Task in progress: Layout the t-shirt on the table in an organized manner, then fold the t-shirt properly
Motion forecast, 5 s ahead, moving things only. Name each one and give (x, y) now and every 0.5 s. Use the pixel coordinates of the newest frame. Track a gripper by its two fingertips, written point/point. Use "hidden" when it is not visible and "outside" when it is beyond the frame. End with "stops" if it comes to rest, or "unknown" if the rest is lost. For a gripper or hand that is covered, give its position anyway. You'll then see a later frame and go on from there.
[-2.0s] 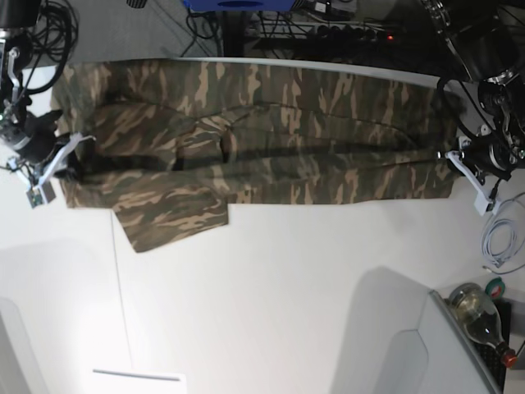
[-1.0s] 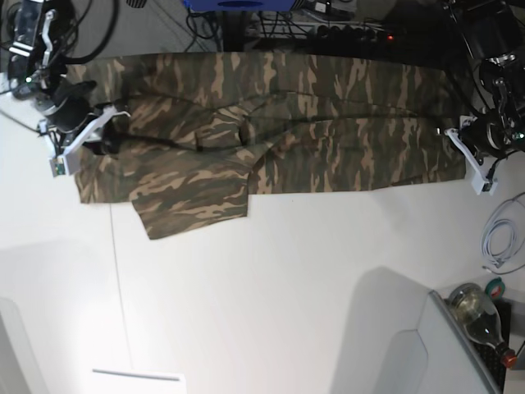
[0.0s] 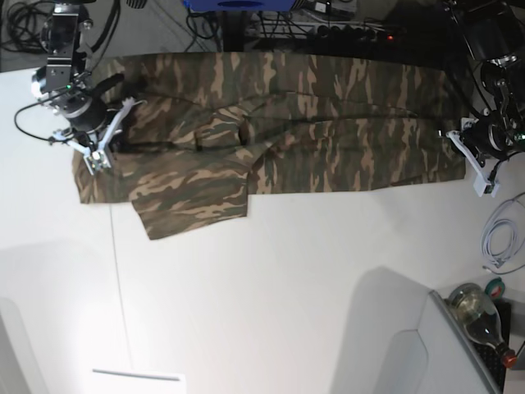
camouflage t-shirt: (261, 131) (259, 127) (257, 122) (256, 119) (256, 116) (255, 116) (255, 116) (255, 116) (256, 125) (256, 141) (257, 154)
robot's left gripper: (455, 147)/(454, 147) (454, 150)/(453, 150) (456, 156)/(455, 156) (463, 152)/(462, 151) (449, 154)/(448, 154) (450, 147)/(449, 147) (481, 154)/(451, 151) (452, 150)/(452, 150) (428, 152)/(428, 152) (423, 176)/(423, 176) (476, 183)/(476, 183)
robot's right gripper: (119, 152)/(114, 154) (96, 156)/(95, 156) (91, 136)/(91, 137) (108, 113)/(108, 114) (115, 104)/(114, 104) (117, 105)/(112, 106) (104, 113)/(72, 122) (96, 134)/(91, 136) (105, 146)/(105, 146) (91, 172)/(91, 172) (145, 247)/(111, 256)

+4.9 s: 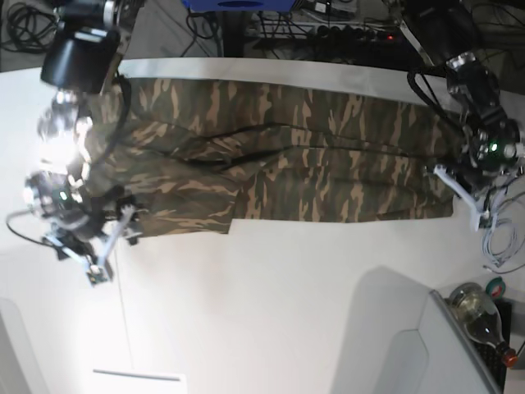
robot's left gripper: (464, 193)/(464, 193) (509, 140)/(508, 140) (513, 138)/(513, 139) (507, 137)/(507, 137) (503, 144)/(503, 144) (503, 145)/(503, 145) (498, 148)/(498, 148) (481, 181)/(477, 182) (427, 191)/(423, 192) (450, 187)/(446, 188) (473, 202)/(469, 203)
robot's right gripper: (132, 247)/(96, 256) (159, 235)/(133, 240) (138, 239)/(136, 239) (132, 227)/(130, 228) (136, 173)/(134, 174) (152, 132)/(150, 133) (163, 150)/(135, 160) (168, 160)/(139, 171) (168, 155)/(140, 166) (167, 155)/(139, 166) (167, 151)/(139, 162)

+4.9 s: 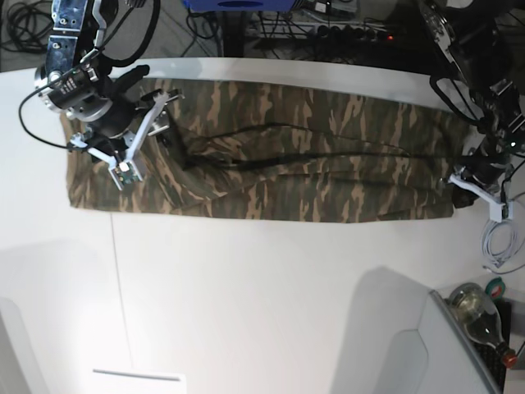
camouflage t-shirt: (258, 150) (258, 150) (258, 150) (258, 150) (259, 150) (248, 151) (229, 151) (223, 150) (220, 150) stops
robot's left gripper: (461, 204)/(457, 205) (513, 177)/(487, 184) (477, 160)/(456, 170) (459, 172)/(439, 179) (457, 189)/(454, 189) (388, 185)/(384, 184) (304, 171)/(301, 170) (281, 175)/(277, 173) (264, 173)/(260, 171) (263, 170)/(260, 169) (268, 169)/(265, 168)
robot's right gripper: (168, 151)/(140, 162) (168, 153)/(140, 164) (167, 151)/(139, 162) (168, 151)/(140, 162) (166, 150)/(138, 161) (166, 153)/(138, 164) (144, 161)/(116, 170) (140, 162)/(112, 171) stops

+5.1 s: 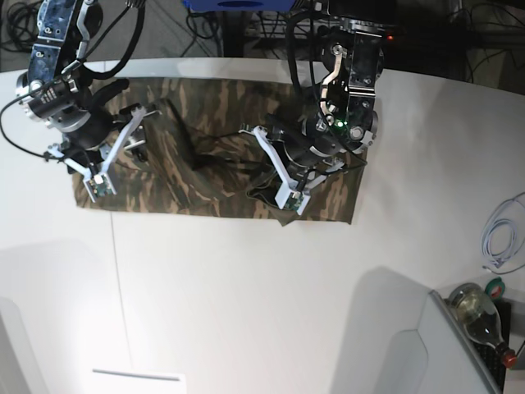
camouflage t-shirt: (219, 149) (219, 149) (219, 149) (219, 149) (219, 149) (219, 149) (218, 149) (217, 149) (213, 150) (208, 154) (209, 168)
robot's left gripper: (268, 169)/(265, 168) (268, 168)/(264, 167) (260, 168)/(228, 151) (251, 173)/(251, 173) (319, 158)/(319, 158) (255, 129)/(255, 129) (416, 159)/(415, 158) (388, 147)/(388, 147) (344, 158)/(344, 158) (332, 158)/(332, 158) (278, 166)/(278, 166)
robot's right gripper: (142, 165)/(114, 175) (142, 165)/(114, 174) (142, 165)/(114, 174) (143, 164)/(115, 173) (143, 163)/(115, 172) (142, 163)/(114, 172) (80, 183)/(45, 177) (88, 155)/(61, 142) (127, 148)/(96, 142) (115, 161)/(112, 160) (174, 183)/(170, 185)

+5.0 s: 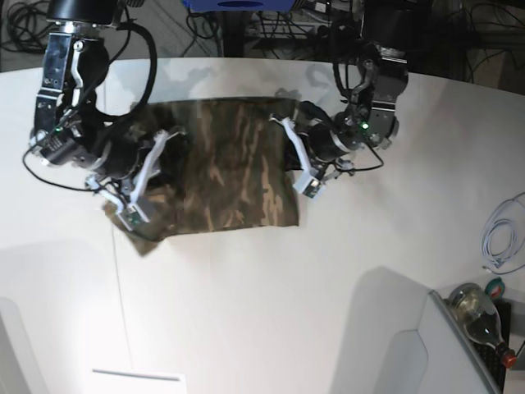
camouflage t-shirt: (209, 168) (217, 170) (221, 169) (221, 167) (221, 167) (222, 166) stops
robot's left gripper: (278, 166)/(278, 166) (274, 168)/(274, 168) (275, 167)/(275, 166) (375, 147)/(375, 147) (441, 123)/(440, 123) (439, 123)/(439, 123) (438, 123)/(437, 123) (437, 121)/(437, 121) (432, 121)/(431, 121) (445, 118)/(445, 118) (471, 110)/(471, 110)
robot's right gripper: (174, 183)/(170, 185) (221, 178)/(218, 180) (229, 175)/(225, 176) (253, 165)/(221, 180) (332, 159)/(302, 185) (185, 181)/(184, 181) (277, 138)/(275, 139) (259, 151)/(257, 152) (259, 164)/(257, 165) (311, 136)/(303, 142) (317, 119)/(299, 137)

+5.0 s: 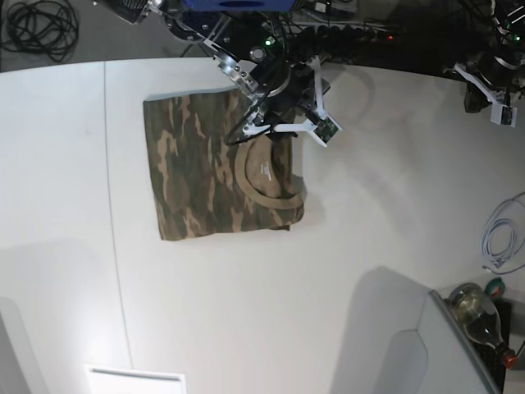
camouflage t-shirt: (223, 163) (223, 163) (224, 162) (230, 159) (233, 158) (233, 158) (233, 158) (235, 159) (231, 156) (228, 153) (223, 151)
robot's left gripper: (471, 110)/(471, 110) (469, 107)/(469, 106) (467, 103)/(467, 103) (465, 106)/(465, 106) (400, 140)/(400, 140) (328, 170)/(289, 159) (287, 170)/(253, 166) (268, 174)/(264, 173) (264, 186)/(263, 181) (222, 200)/(222, 195) (221, 199)/(221, 194)
robot's right gripper: (317, 119)/(299, 137) (305, 121)/(295, 131) (315, 126)/(312, 129) (324, 114)/(310, 129) (232, 178)/(232, 178) (162, 168)/(160, 168) (146, 166)/(145, 166) (82, 176)/(80, 175) (73, 165)/(72, 165) (78, 151)/(77, 151) (77, 152)/(76, 151)

